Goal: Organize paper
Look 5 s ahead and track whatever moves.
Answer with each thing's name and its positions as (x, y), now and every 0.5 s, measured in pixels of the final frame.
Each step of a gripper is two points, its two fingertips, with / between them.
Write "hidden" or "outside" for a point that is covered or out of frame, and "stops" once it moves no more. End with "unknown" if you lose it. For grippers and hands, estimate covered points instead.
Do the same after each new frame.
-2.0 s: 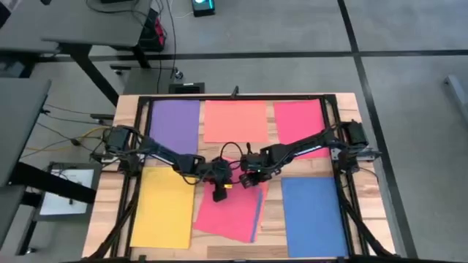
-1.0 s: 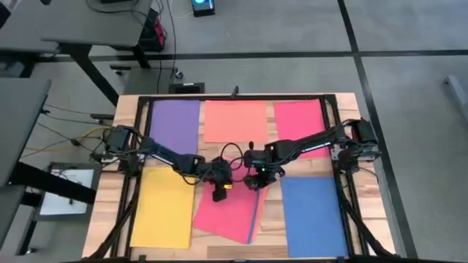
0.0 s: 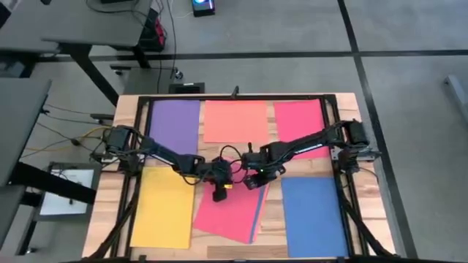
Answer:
pink paper sheet: (230, 199) (230, 199) (230, 199) (230, 199) (230, 199) (230, 199) (238, 194) (266, 165) (290, 129) (300, 127) (301, 128)
left gripper: (227, 186)/(227, 183) (227, 187)/(227, 183) (227, 187)/(227, 183) (227, 187)/(227, 183) (227, 187)/(227, 183) (226, 187)/(226, 183) (224, 184)/(224, 180) (214, 164)/(214, 161) (199, 134)/(199, 130) (193, 121)/(193, 117) (195, 119)/(195, 115)
right gripper: (252, 183)/(246, 175) (253, 181)/(248, 174) (252, 182)/(246, 174) (250, 179)/(244, 171) (248, 177)/(243, 169) (248, 182)/(244, 176) (254, 173)/(252, 171) (277, 134)/(276, 132) (302, 104)/(301, 102) (307, 105)/(305, 103) (310, 108)/(308, 105)

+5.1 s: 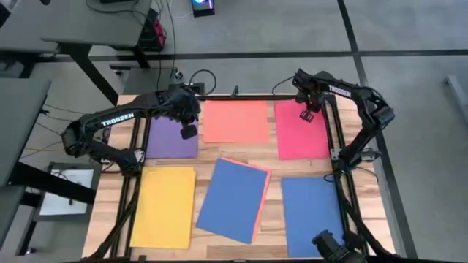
right gripper: (310, 108)/(309, 106) (310, 108)/(308, 106) (310, 108)/(308, 105) (311, 107)/(308, 104) (312, 107)/(309, 103) (307, 107)/(297, 100) (290, 111)/(280, 106) (279, 122)/(269, 120) (279, 123)/(272, 122) (279, 121)/(276, 121) (276, 127)/(273, 126)

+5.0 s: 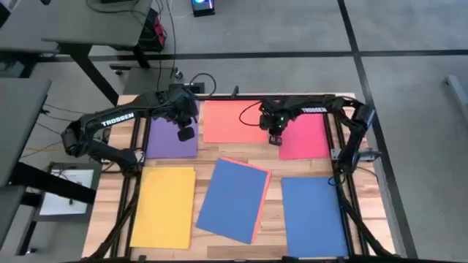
left gripper: (192, 121)/(192, 117) (191, 122)/(191, 118) (191, 122)/(191, 118) (191, 122)/(191, 118) (191, 122)/(191, 118) (190, 122)/(190, 118) (190, 122)/(190, 118) (191, 123)/(191, 119) (208, 136)/(208, 132) (227, 176)/(227, 172) (234, 185)/(234, 181)
right gripper: (276, 127)/(273, 126) (279, 130)/(276, 129) (282, 131)/(279, 131) (281, 134)/(278, 133) (280, 137)/(278, 136) (282, 139)/(279, 139) (279, 141)/(276, 140) (268, 139)/(265, 137) (271, 162)/(269, 160) (268, 174)/(265, 170) (267, 175)/(263, 170)

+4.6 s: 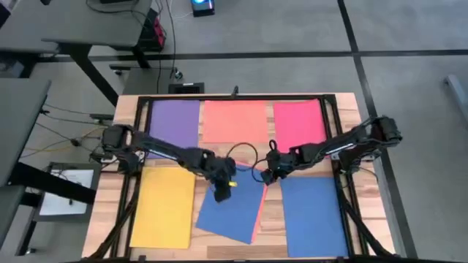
blue paper sheet: (233, 199) (236, 200) (238, 200) (238, 200) (238, 200) (237, 200) (236, 201) (236, 202) (236, 202) (235, 201) (248, 198)
right gripper: (268, 176)/(264, 172) (267, 175)/(263, 169) (266, 173)/(261, 167) (265, 172)/(261, 166) (264, 174)/(260, 168) (263, 178)/(259, 172) (263, 180)/(259, 174) (264, 180)/(260, 176) (265, 180)/(263, 177) (266, 180)/(265, 178) (287, 177)/(286, 175)

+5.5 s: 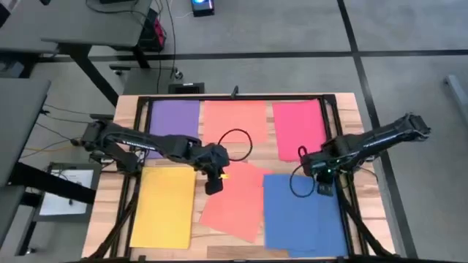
blue paper sheet: (291, 212) (298, 213) (306, 214) (309, 214) (308, 214) (308, 214) (308, 214) (310, 215) (313, 216) stops
left gripper: (223, 176)/(223, 172) (222, 177)/(222, 173) (221, 177)/(221, 174) (221, 178)/(221, 174) (221, 178)/(221, 174) (220, 178)/(220, 174) (218, 179)/(218, 175) (218, 179)/(218, 175) (217, 179)/(217, 175) (222, 173)/(222, 169) (222, 166)/(222, 162)
right gripper: (317, 179)/(315, 177) (323, 181)/(322, 179) (330, 183)/(329, 180) (334, 185)/(330, 180) (331, 185)/(326, 178) (303, 198)/(298, 190) (284, 212)/(281, 205) (287, 218)/(284, 211) (291, 221)/(289, 215) (281, 208)/(278, 203) (269, 181)/(264, 174)

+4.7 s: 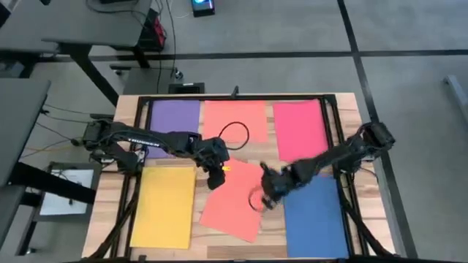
left gripper: (224, 169)/(224, 165) (220, 164)/(220, 161) (227, 175)/(227, 171) (231, 178)/(230, 175) (233, 180)/(232, 177) (233, 180)/(232, 177) (233, 180)/(232, 177) (237, 180)/(236, 177) stops
right gripper: (273, 199)/(269, 193) (266, 169)/(261, 161) (266, 176)/(260, 169) (268, 178)/(262, 171) (269, 181)/(263, 174) (269, 182)/(264, 175) (271, 183)/(265, 176) (270, 183)/(265, 175) (268, 182)/(263, 175) (267, 182)/(262, 176) (266, 185)/(262, 180)

